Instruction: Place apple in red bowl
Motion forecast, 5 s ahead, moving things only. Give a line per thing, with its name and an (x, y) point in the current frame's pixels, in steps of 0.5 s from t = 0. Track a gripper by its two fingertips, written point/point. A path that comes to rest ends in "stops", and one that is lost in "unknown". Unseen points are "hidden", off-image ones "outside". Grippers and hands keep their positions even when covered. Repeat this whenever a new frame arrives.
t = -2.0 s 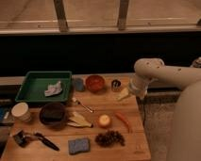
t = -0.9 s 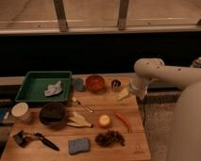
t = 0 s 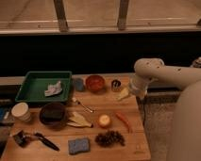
red-yellow apple: (104, 121) (104, 121) (104, 121) (104, 121) (104, 122) (104, 122) (102, 124) (103, 120) (109, 102) (115, 82) (117, 74)
robot's right gripper: (119, 101)/(138, 99) (112, 107)/(130, 102) (100, 116)/(117, 108) (99, 118)/(116, 110) (93, 124)/(109, 116) (92, 127)/(107, 119) (95, 127)/(103, 123) (102, 122)/(102, 122) (108, 103)/(109, 103) (114, 82)/(115, 81) (116, 77)/(116, 77)

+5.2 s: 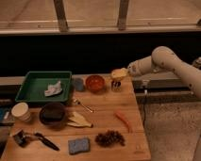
red-yellow apple: (117, 74) (116, 71) (110, 71) (104, 71) (100, 72) (99, 73) (99, 75) (98, 78) (98, 78) stops
robot's right gripper: (116, 77)/(116, 77) (115, 73)/(115, 73) (110, 72)/(111, 72) (102, 73)/(103, 73) (98, 74)/(99, 74) (98, 74)/(99, 74) (99, 76)/(99, 76) (97, 79)/(98, 79) (95, 79)/(97, 79) (92, 80)/(100, 78) (91, 80)/(102, 78)

